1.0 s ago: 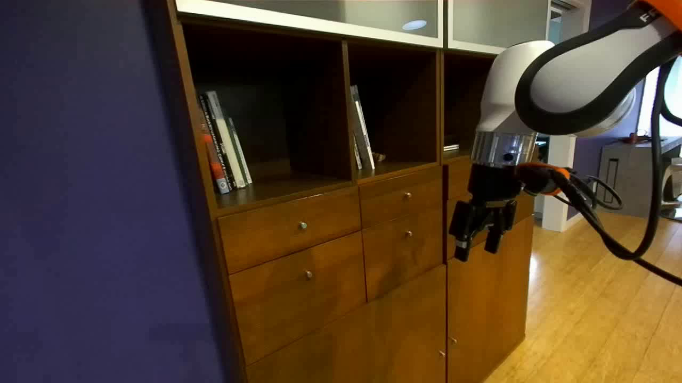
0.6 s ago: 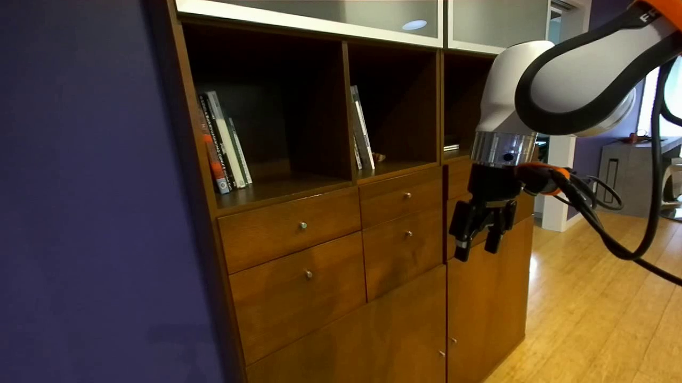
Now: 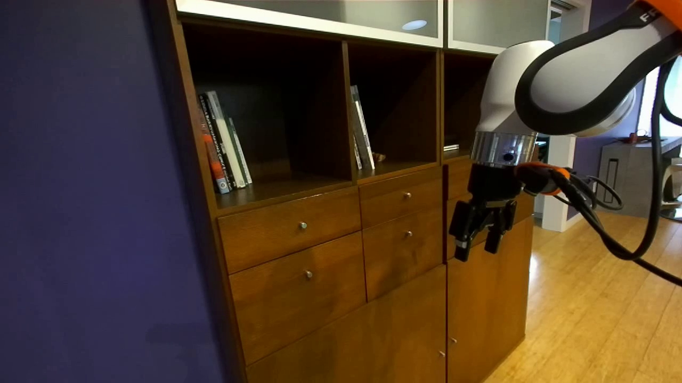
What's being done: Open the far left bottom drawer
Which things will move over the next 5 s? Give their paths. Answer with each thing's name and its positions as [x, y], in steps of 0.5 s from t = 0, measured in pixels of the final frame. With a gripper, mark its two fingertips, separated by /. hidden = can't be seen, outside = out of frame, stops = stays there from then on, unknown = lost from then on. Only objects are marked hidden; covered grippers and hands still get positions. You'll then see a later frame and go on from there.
gripper: [489, 251]/[461, 258] [489, 251]/[461, 258] [473, 239]/[447, 249] [399, 197]/[369, 211] [349, 200]/[316, 208] [338, 206]/[304, 214] [337, 218]/[304, 228] [334, 246]/[302, 258] [333, 261]/[302, 274] [328, 266]/[298, 277] [317, 272]/[300, 279]

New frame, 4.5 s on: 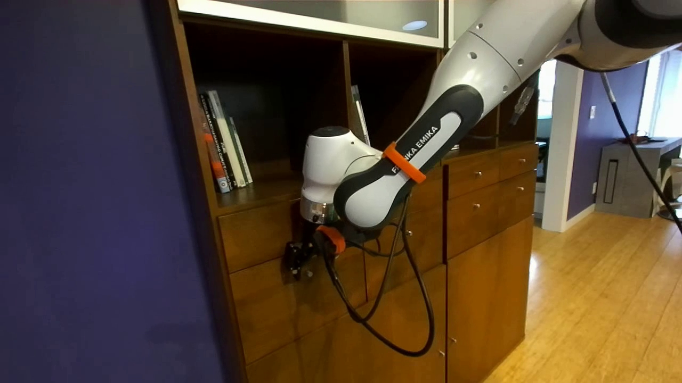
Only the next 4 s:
wooden drawer with metal knob: [299, 294] [299, 294] [299, 294] [302, 295] [313, 303] [324, 310] [333, 316] stops
gripper: [329, 266]/[298, 277] [317, 272]/[300, 278] [311, 275]/[307, 277] [315, 278]/[310, 280] [330, 290]/[325, 293] [356, 312]/[351, 316] [372, 326]/[367, 330] [390, 365]/outside [398, 304]/[360, 330]

